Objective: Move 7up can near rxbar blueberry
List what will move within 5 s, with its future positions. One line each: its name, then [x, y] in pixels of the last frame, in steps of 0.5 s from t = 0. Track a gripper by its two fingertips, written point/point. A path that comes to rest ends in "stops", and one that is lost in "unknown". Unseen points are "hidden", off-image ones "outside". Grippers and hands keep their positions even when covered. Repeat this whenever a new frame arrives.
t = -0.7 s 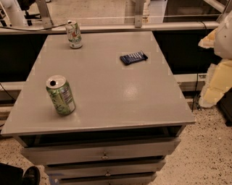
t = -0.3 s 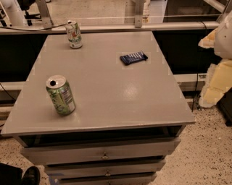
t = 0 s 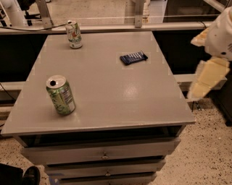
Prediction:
white and green 7up can: [74, 34] [74, 34] [74, 34] [74, 34] [74, 34] [74, 34] [74, 34] [74, 34] [73, 34] [75, 33] [82, 31]
robot gripper: [191, 98]/[192, 42] [148, 78]/[155, 36] [116, 61]/[130, 30] [113, 60]/[127, 30] [102, 55]/[116, 28] [83, 48]/[98, 23] [61, 38]/[77, 16] [55, 29]/[70, 12] [59, 28]/[69, 17] [63, 27]/[70, 17] [71, 25]/[77, 16]

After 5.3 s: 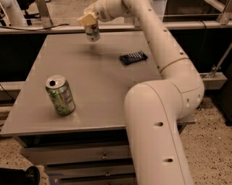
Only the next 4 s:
white and green 7up can: [91, 26] [103, 26] [115, 31] [122, 34] [129, 38] stops
robot gripper: [79, 21]/[85, 10] [91, 22]/[97, 10] [104, 26]/[109, 14] [111, 29]/[117, 19] [119, 33]/[125, 23] [119, 35]/[128, 22] [118, 37]/[130, 21] [118, 39]/[134, 20] [121, 42]/[142, 17]

